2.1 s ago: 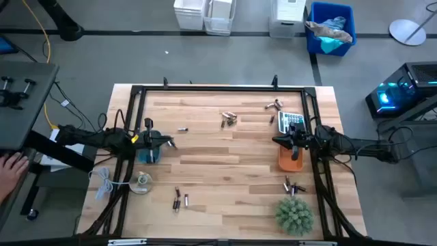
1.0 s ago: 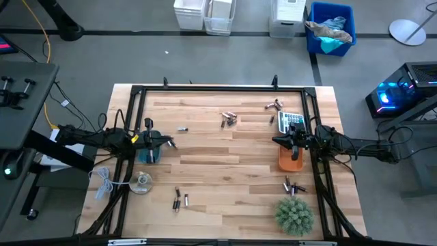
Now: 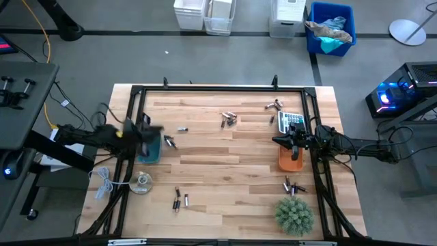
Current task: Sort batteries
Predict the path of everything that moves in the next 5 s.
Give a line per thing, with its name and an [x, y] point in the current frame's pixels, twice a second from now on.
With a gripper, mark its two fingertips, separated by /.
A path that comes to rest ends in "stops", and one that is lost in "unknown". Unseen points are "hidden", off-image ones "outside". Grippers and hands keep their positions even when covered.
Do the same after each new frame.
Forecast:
silver battery: [183, 130] [183, 130] [183, 130] hidden hidden hidden [180, 133] hidden [146, 157] stops
robot's left gripper: [163, 126]/[163, 126] [182, 105]/[182, 105] [211, 93]/[211, 93] [181, 114]/[183, 120] [180, 124]/[183, 131] [180, 129]/[182, 135] [172, 130]/[173, 131] [148, 143]/[151, 146] [184, 133]/[190, 137] [221, 115]/[224, 119] [221, 109]/[221, 115]
robot's right gripper: [272, 139]/[272, 139] [272, 139]/[272, 139] [284, 115]/[284, 115] [267, 115]/[267, 115] [259, 113]/[259, 113] stops

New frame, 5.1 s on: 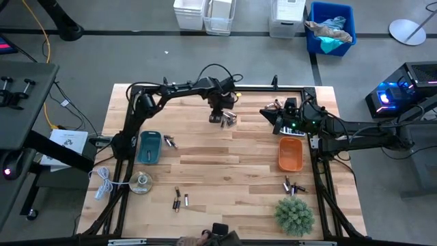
robot's left gripper: [221, 110]/[221, 116] [225, 110]/[224, 116] [228, 113]/[228, 118] [226, 111]/[228, 115] [228, 107]/[231, 109] [222, 112]/[225, 115] [221, 112]/[220, 117] [225, 111]/[223, 116] [224, 112]/[223, 116] [229, 130]/[228, 131] [235, 118]/[237, 122]

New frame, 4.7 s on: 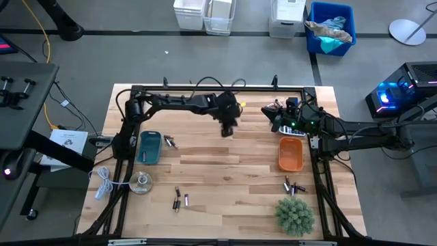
silver battery: hidden hidden hidden hidden [228, 125] [218, 126] [192, 137] hidden hidden hidden hidden
black battery: hidden hidden [223, 124] [217, 135] [220, 148] [224, 160] [229, 171] [232, 180] [234, 187] hidden hidden
black battery: hidden hidden hidden [238, 128] [243, 133] [248, 138] [253, 143] [257, 146] hidden [263, 150] [263, 151]
robot's left gripper: [237, 124]/[237, 125] [230, 115]/[235, 120] [222, 109]/[230, 113] [219, 113]/[226, 118] [220, 115]/[224, 120] [220, 116]/[221, 117] [176, 139]/[177, 140] [148, 151]/[151, 153] [153, 148]/[161, 154] [156, 149]/[164, 155] [156, 148]/[163, 155]
robot's right gripper: [262, 108]/[262, 108] [263, 108]/[263, 108] [263, 109]/[263, 109] [263, 109]/[263, 109] [263, 109]/[263, 109] [263, 108]/[263, 108] [262, 110]/[262, 110] [261, 112]/[261, 112] [248, 172]/[248, 168] [240, 196]/[238, 190] [234, 192]/[232, 187]

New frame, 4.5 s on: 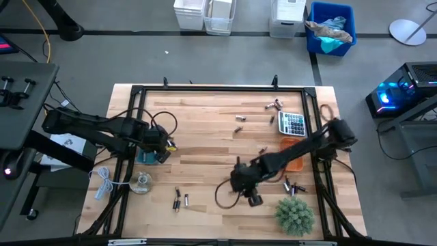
silver battery: [286, 188] [286, 188] [286, 188] [286, 188] [286, 188] [286, 188] [286, 188] [282, 191] [274, 197] [267, 203] [262, 206]
robot's left gripper: [156, 149]/[164, 155] [156, 148]/[163, 155] [171, 147]/[177, 152] [183, 135]/[189, 139] [185, 129]/[191, 132] [185, 127]/[190, 132] [185, 127]/[190, 131] [185, 127]/[190, 131] [185, 126]/[191, 130] [186, 126]/[191, 130] [203, 137]/[205, 147]
robot's right gripper: [240, 196]/[238, 190] [234, 192]/[232, 187] [251, 166]/[252, 165] [291, 157]/[293, 156] [286, 168]/[293, 165] [287, 184]/[294, 183] [284, 180]/[292, 179] [285, 181]/[286, 181] [298, 151]/[299, 151] [287, 158]/[291, 157] [263, 174]/[266, 172]

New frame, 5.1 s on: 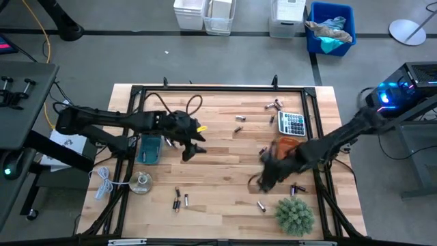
silver battery: [262, 206] hidden hidden [183, 156] [173, 150] [160, 142] [152, 146] [154, 145] hidden hidden hidden
robot's left gripper: [205, 141]/[205, 151] [205, 145]/[206, 154] [201, 155]/[199, 164] [168, 117]/[164, 128] [155, 109]/[151, 120] [155, 105]/[152, 116] [155, 104]/[152, 115] [155, 103]/[152, 114] [162, 127]/[167, 135] [153, 143]/[153, 144] [157, 148]/[157, 148]
robot's right gripper: [261, 187]/[264, 184] [258, 209]/[261, 205] [259, 209]/[262, 206] [193, 167]/[194, 166] [157, 139]/[158, 138] [155, 134]/[156, 134] [151, 144]/[154, 145] [171, 137]/[173, 133] [232, 124]/[234, 119] [257, 137]/[257, 137] [257, 136]/[257, 136]

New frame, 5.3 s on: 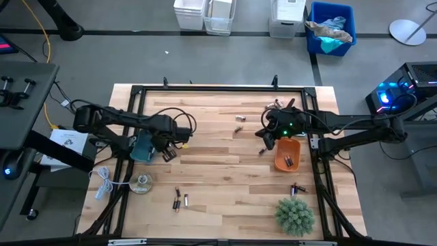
silver battery: [139, 153] hidden hidden hidden hidden hidden [169, 157] hidden [156, 161] [149, 160] [148, 160]
silver battery: hidden hidden hidden hidden hidden hidden [167, 146] hidden hidden [154, 147] [152, 147]
teal plastic bin: [144, 146] [143, 146] [143, 146] [147, 147] [157, 151] [160, 152] [161, 152] [160, 152] [154, 152] stops
robot's left gripper: [158, 148]/[158, 148] [147, 141]/[147, 141] [145, 148]/[145, 148] [156, 151]/[156, 151] [165, 151]/[165, 151] [172, 140]/[172, 140] [185, 142]/[185, 142] [175, 152]/[175, 152] [164, 148]/[164, 148] [168, 131]/[170, 133] [168, 129]/[170, 137]

